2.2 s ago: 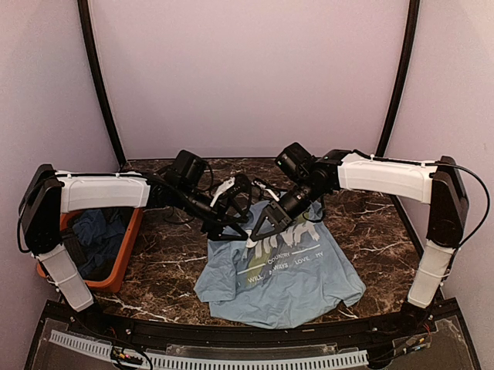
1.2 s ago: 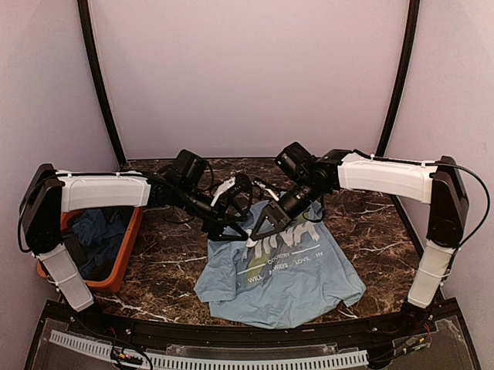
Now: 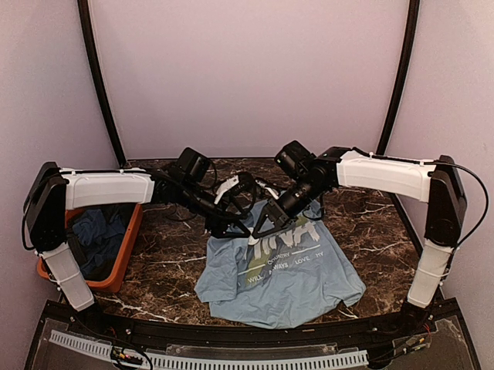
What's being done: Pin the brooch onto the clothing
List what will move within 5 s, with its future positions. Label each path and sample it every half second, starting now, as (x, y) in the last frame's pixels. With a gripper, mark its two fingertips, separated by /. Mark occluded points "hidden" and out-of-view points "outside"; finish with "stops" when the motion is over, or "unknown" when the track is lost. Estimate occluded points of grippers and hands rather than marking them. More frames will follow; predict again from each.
round white brooch: (252, 239) (252, 235) (246, 225) (253, 244) (255, 264) (255, 273) (256, 279) (257, 278) (257, 278) (258, 277) (259, 274)
robot's left gripper: (247, 219)/(249, 237) (248, 221)/(250, 239) (246, 230)/(248, 250) (245, 230)/(244, 247) (248, 252)/(248, 260) (246, 253)/(247, 270) (251, 257)/(252, 270) (254, 260)/(254, 270) (256, 260)/(256, 271) (257, 263)/(255, 272) (256, 264)/(255, 272)
robot's right gripper: (254, 236)/(254, 236) (254, 232)/(254, 232) (248, 224)/(248, 224) (256, 239)/(256, 239) (257, 262)/(257, 262) (258, 271)/(258, 271) (259, 276)/(259, 276) (261, 274)/(261, 274) stops

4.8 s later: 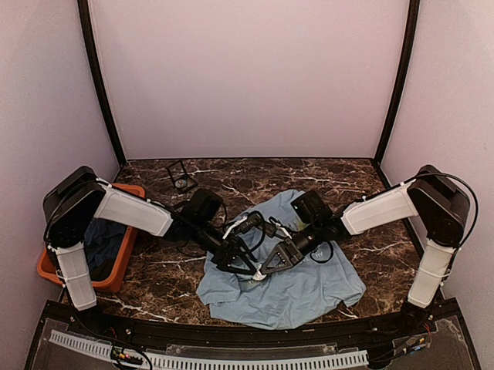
robot's left gripper: (256, 264)/(254, 273) (256, 265)/(255, 272) (257, 266)/(256, 271) (258, 269)/(257, 274) (256, 268)/(255, 274) (256, 267)/(256, 272) (256, 268)/(256, 271) (256, 268)/(256, 270) (248, 261)/(250, 268) (236, 223)/(249, 241) (247, 240)/(258, 256)

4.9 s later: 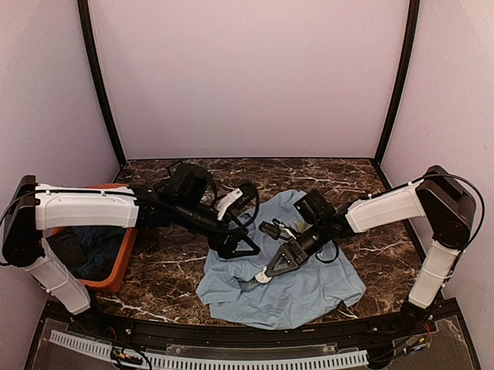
robot's left gripper: (246, 232)/(258, 250) (253, 255)/(266, 270) (259, 262)/(266, 275) (259, 267)/(262, 276) (262, 269)/(265, 276) (263, 269)/(265, 276) (264, 269)/(266, 275) (265, 269)/(266, 274) (266, 270)/(268, 276) (267, 277)/(268, 284) (264, 276)/(264, 283)

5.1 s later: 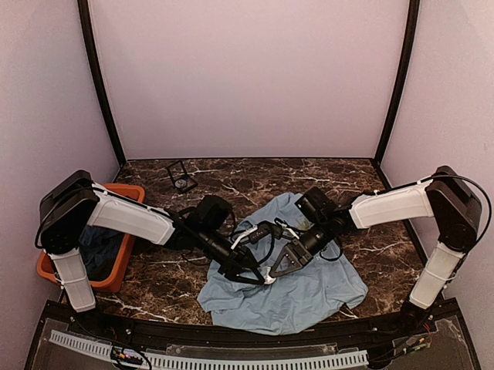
round white brooch: (269, 278) (269, 279) (269, 281) (270, 278) (271, 262) (272, 254) (272, 255) (271, 261) stops
robot's left gripper: (262, 275)/(262, 282) (260, 276)/(260, 282) (263, 276)/(262, 278) (265, 275)/(265, 276) (265, 264)/(265, 265) (266, 254)/(266, 254) (266, 255)/(266, 256) (266, 260)/(267, 264) (266, 264)/(267, 267) stops
robot's right gripper: (271, 276)/(272, 276) (273, 277)/(273, 277) (271, 278)/(271, 278) (270, 277)/(272, 277) (276, 264)/(277, 263) (276, 253)/(276, 252) (276, 250)/(276, 249) (274, 257)/(274, 257) stops

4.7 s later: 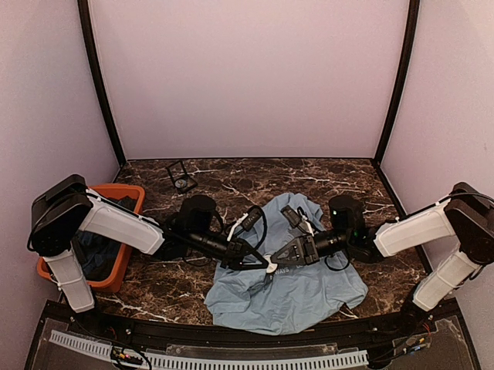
light blue T-shirt: (283, 271) (283, 271) (283, 271) (283, 271) (283, 271) (283, 271) (283, 271) (284, 266) (287, 249) stops
round white brooch: (271, 265) (271, 264) (271, 265) (271, 266) (270, 269) (272, 284) (274, 293) (274, 291) hidden hidden hidden
robot's left gripper: (267, 264)/(267, 266) (267, 263)/(267, 265) (267, 263)/(267, 265) (266, 263)/(267, 266) (255, 261)/(259, 267) (210, 241)/(231, 253) (205, 246)/(230, 254) (225, 254)/(226, 254) (222, 195)/(222, 195) (195, 190)/(217, 197) (167, 186)/(193, 183)
robot's right gripper: (272, 259)/(272, 259) (272, 258)/(272, 258) (272, 259)/(272, 259) (272, 260)/(272, 260) (274, 263)/(274, 263) (280, 251)/(284, 245) (282, 199)/(300, 196) (304, 206)/(305, 206) (339, 191)/(339, 191) (338, 193)/(354, 195) (341, 183)/(368, 186)

